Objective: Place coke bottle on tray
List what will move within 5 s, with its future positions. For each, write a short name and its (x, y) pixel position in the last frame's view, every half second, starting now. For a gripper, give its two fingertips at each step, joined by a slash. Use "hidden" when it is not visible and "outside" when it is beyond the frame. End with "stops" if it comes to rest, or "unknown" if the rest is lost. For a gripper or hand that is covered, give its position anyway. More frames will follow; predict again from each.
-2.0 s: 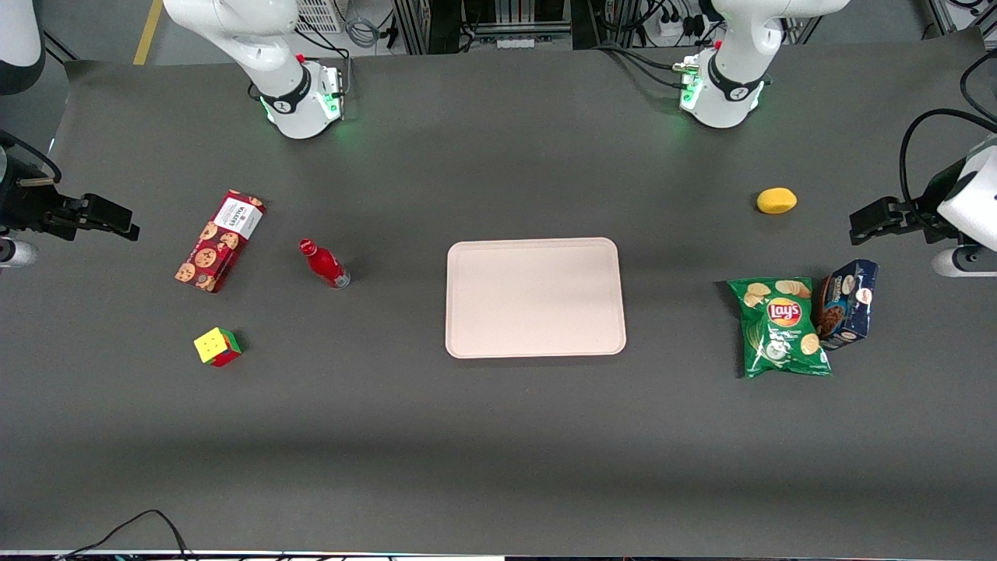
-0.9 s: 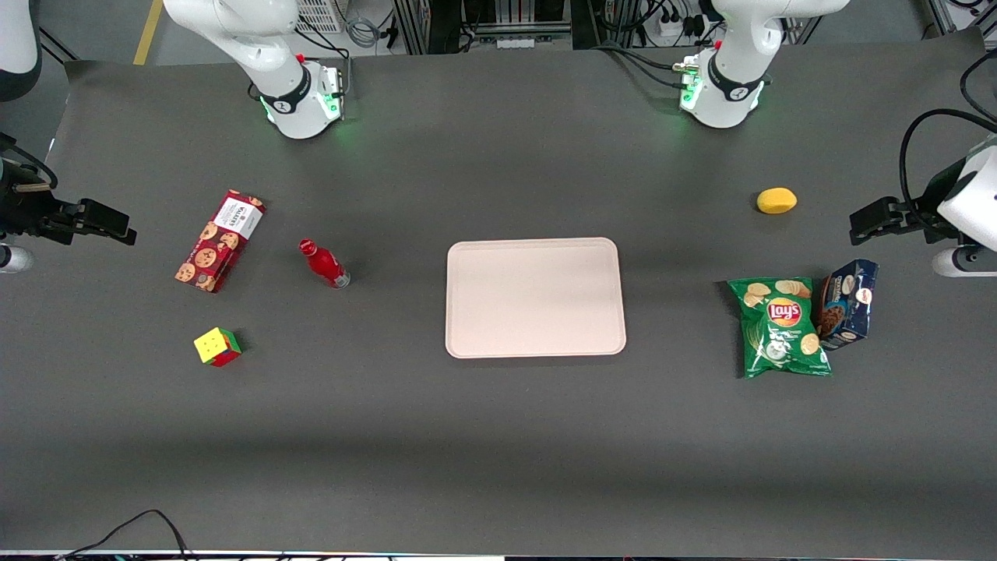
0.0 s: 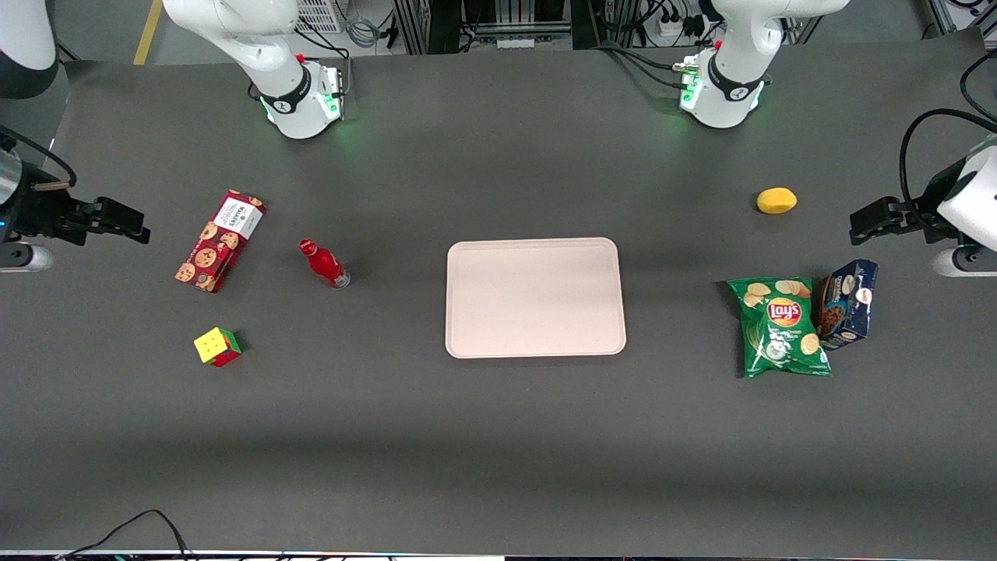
red coke bottle: (326, 265) (326, 265) (326, 265) (326, 265) (326, 265) (326, 265) (326, 265) (327, 265) (326, 265) (308, 256) (289, 247)
gripper: (90, 240)/(148, 238) (164, 231)/(223, 218) (229, 232)/(282, 215) (265, 249)/(312, 234) (281, 252)/(325, 238) (288, 253)/(330, 240) (292, 254)/(332, 241) (306, 252)/(322, 248) (307, 253)/(322, 249) (282, 244)/(300, 238) (258, 225)/(277, 219)

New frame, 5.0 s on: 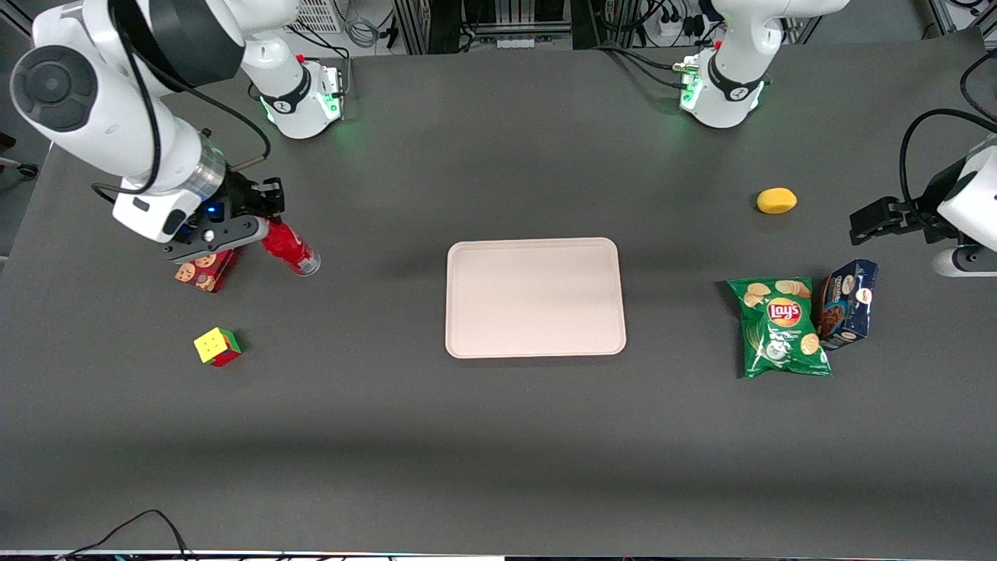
red coke bottle: (288, 246) (367, 237) (439, 246) (459, 272) (463, 288) stops
gripper: (259, 225)/(279, 219) (341, 208)/(361, 205) (424, 223)/(443, 220) (450, 255)/(467, 253) (453, 277)/(470, 274) (454, 281)/(471, 278) (449, 283)/(479, 279) (441, 283)/(486, 278) (440, 287)/(487, 280) (339, 232)/(399, 219) (214, 194)/(279, 194)

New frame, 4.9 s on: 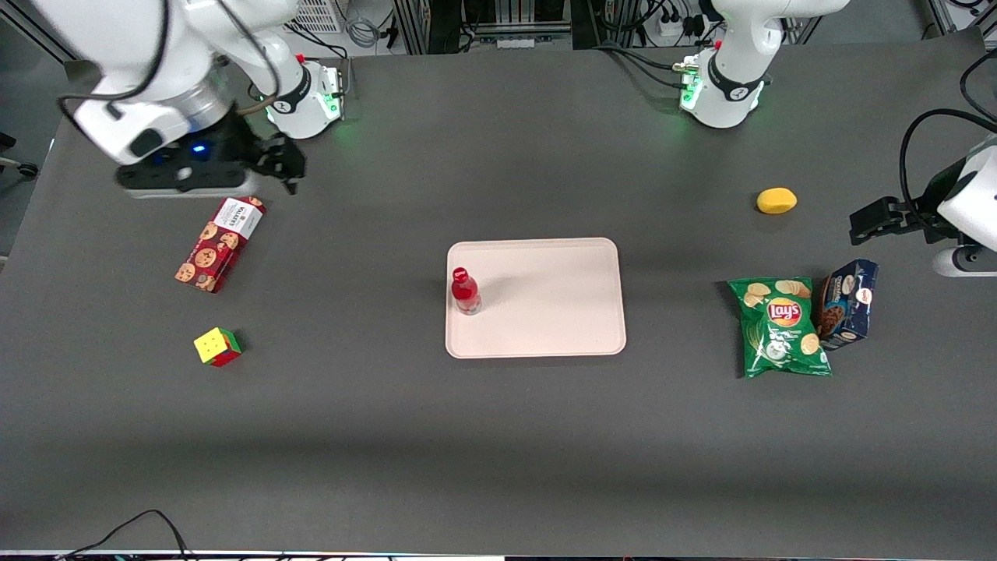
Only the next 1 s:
gripper: (225, 191)/(291, 189) (130, 216)/(190, 223) (80, 222)/(137, 233)

